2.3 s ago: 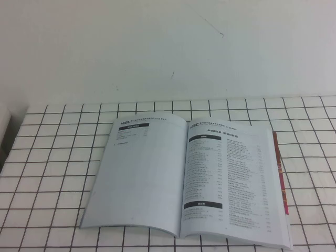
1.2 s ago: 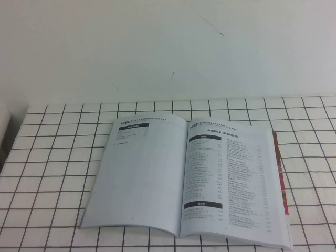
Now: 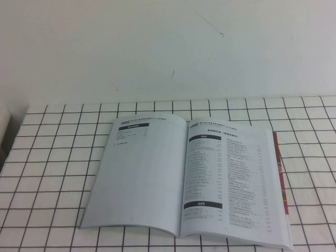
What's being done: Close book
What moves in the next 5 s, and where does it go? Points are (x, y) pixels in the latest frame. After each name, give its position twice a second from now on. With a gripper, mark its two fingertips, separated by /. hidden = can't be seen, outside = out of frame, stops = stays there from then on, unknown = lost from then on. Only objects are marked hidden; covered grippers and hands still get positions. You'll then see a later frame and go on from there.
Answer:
HEEC catalogue book: (186, 180) (186, 180) (186, 180) (186, 180) (189, 179) (202, 177) (216, 174) (228, 173) (232, 179) (236, 184) (236, 184)
left gripper: outside outside (49, 188)/(51, 198) (76, 169)/(76, 178) (102, 151)/(102, 159) (128, 136)/(127, 144) (153, 121)/(152, 129) (161, 115)/(161, 128) (100, 141)/(101, 182) (38, 168)/(40, 237) (30, 194)/(32, 242)
right gripper: outside outside outside outside (219, 184)/(224, 191) (239, 179)/(244, 186) (259, 174)/(265, 180) (275, 170)/(281, 175) outside outside outside

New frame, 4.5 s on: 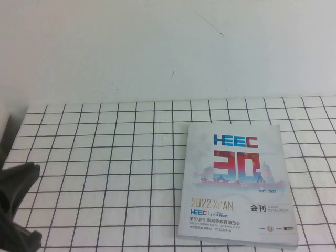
left gripper: (38, 168)/(40, 237) (30, 194)/(32, 242) (22, 220)/(24, 247) (14, 246)/(16, 251) outside outside outside outside outside outside outside

